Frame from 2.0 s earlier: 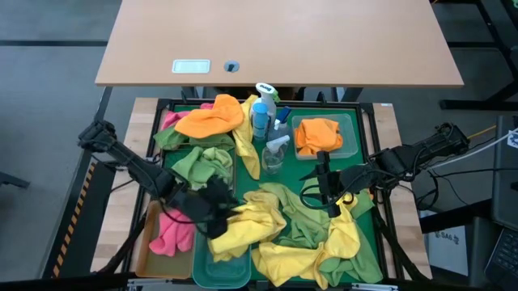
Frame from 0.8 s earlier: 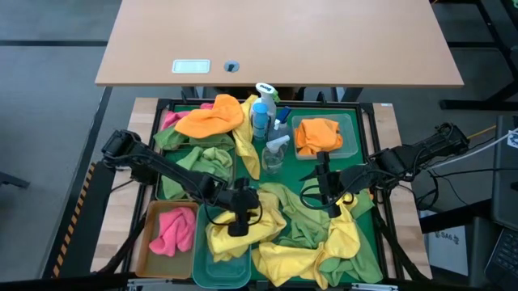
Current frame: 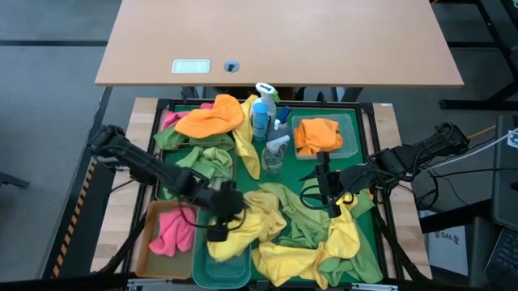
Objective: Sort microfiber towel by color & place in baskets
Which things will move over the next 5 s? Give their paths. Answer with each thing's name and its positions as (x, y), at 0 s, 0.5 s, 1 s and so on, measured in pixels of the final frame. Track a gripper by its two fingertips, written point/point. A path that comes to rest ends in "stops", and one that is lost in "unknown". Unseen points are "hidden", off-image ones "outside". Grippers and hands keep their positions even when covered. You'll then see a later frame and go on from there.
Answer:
yellow microfiber towel: (234, 235) (227, 245) stops
robot's left gripper: (239, 221)/(239, 221) (214, 238)/(214, 239) (221, 235)/(221, 236) (217, 236)/(218, 243) (218, 229)/(218, 236) (240, 174)/(241, 182) (251, 147)/(252, 154) (253, 151)/(254, 158) (252, 151)/(253, 158) (251, 151)/(251, 157) (248, 152)/(248, 155)

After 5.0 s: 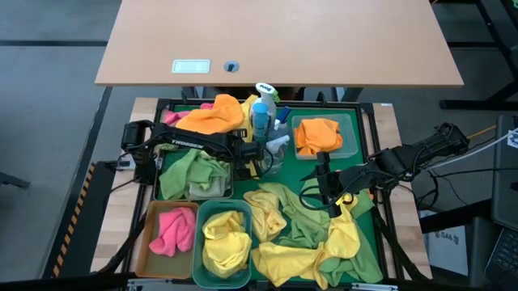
yellow microfiber towel: (247, 137) (249, 139) (255, 144) (254, 154) (236, 186) (217, 217) (220, 225) (228, 226) (230, 232) (228, 238) (227, 240)
robot's left gripper: (248, 153)/(248, 155) (250, 157)/(250, 157) (257, 145)/(257, 145) (254, 137)/(254, 137) (238, 151)/(238, 151) (211, 185)/(211, 185) (211, 214)/(211, 214) (217, 224)/(217, 224) (221, 219)/(221, 219) (228, 224)/(228, 224) (230, 219)/(230, 220)

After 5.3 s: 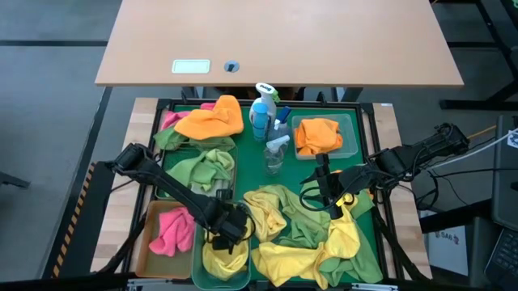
yellow microfiber towel: (285, 262) (285, 262) (285, 262) (285, 262) (285, 262) (285, 262) (286, 255) (287, 247) (277, 234) stops
robot's left gripper: (230, 216)/(230, 221) (240, 221)/(240, 227) (244, 220)/(244, 226) (247, 222)/(247, 228) (250, 225)/(250, 231) (252, 227)/(252, 233) (270, 234)/(268, 241) (285, 225)/(282, 239) (287, 223)/(284, 237) (287, 228)/(285, 234) (285, 230)/(285, 231)
robot's right gripper: (303, 198)/(300, 184) (305, 204)/(302, 191) (315, 236)/(310, 223) (319, 257)/(314, 244) (317, 259)/(313, 248) (316, 255)/(315, 254) (306, 239)/(306, 238) (292, 233)/(292, 233) (279, 232)/(279, 232) (278, 233)/(278, 232) (279, 233)/(277, 224)

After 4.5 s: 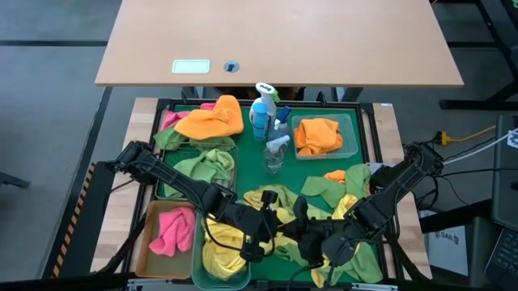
yellow microfiber towel: (277, 233) (277, 234) (265, 233) (231, 235) (227, 236) stops
robot's left gripper: (287, 228)/(285, 234) (285, 230)/(285, 231) (267, 231)/(267, 232) (232, 231)/(232, 233) (225, 228)/(225, 229) (227, 220)/(227, 222) (225, 223)/(226, 230) (226, 229)/(227, 237) stops
robot's right gripper: (278, 233)/(278, 232) (279, 233)/(277, 224) (298, 227)/(295, 215) (305, 226)/(301, 215) (303, 227)/(300, 216) (305, 226)/(302, 214) (313, 215)/(311, 204) (315, 191)/(314, 181) stops

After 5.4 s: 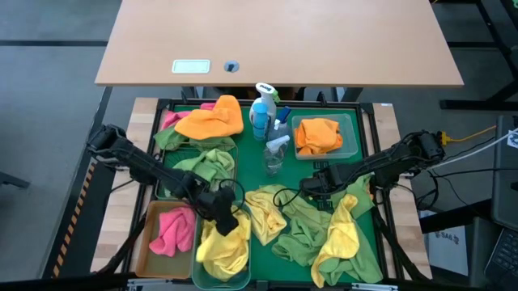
robot's left gripper: (227, 223)/(231, 227) (224, 228)/(227, 234) (226, 232)/(229, 237) (229, 229)/(232, 234) (232, 231)/(234, 236) (230, 228)/(236, 240) (227, 224)/(233, 237) (241, 202)/(247, 216) (247, 189)/(252, 206) stops
robot's right gripper: (317, 191)/(316, 183) (316, 191)/(316, 183) (315, 191)/(314, 183) (300, 194)/(300, 185) (289, 195)/(290, 187) (289, 195)/(290, 187) (288, 195)/(288, 187) (288, 195)/(288, 187) (280, 195)/(281, 187) (283, 202)/(283, 194) (288, 203)/(289, 195)

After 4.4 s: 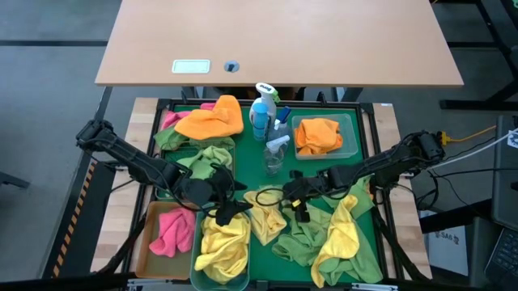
light green microfiber towel: (299, 208) (299, 207) (299, 206) (297, 205) (286, 199) (273, 194) (272, 194) (271, 195) (270, 193) (239, 160) (212, 157)
robot's left gripper: (248, 189)/(253, 206) (247, 189)/(252, 206) (247, 189)/(252, 206) (248, 188)/(252, 208) (257, 181)/(262, 202) (265, 175)/(269, 195) (266, 179)/(269, 192) (266, 181)/(268, 190) (267, 184)/(267, 184) (232, 146)/(232, 147) (195, 142)/(195, 143)
robot's right gripper: (283, 206)/(282, 198) (288, 203)/(288, 196) (288, 198)/(288, 198) (290, 195)/(290, 194) (281, 189)/(281, 189) (273, 188)/(273, 187) (273, 188)/(273, 187) (270, 191)/(270, 183) (277, 191)/(277, 176) (305, 186)/(304, 171) (310, 187)/(308, 172)

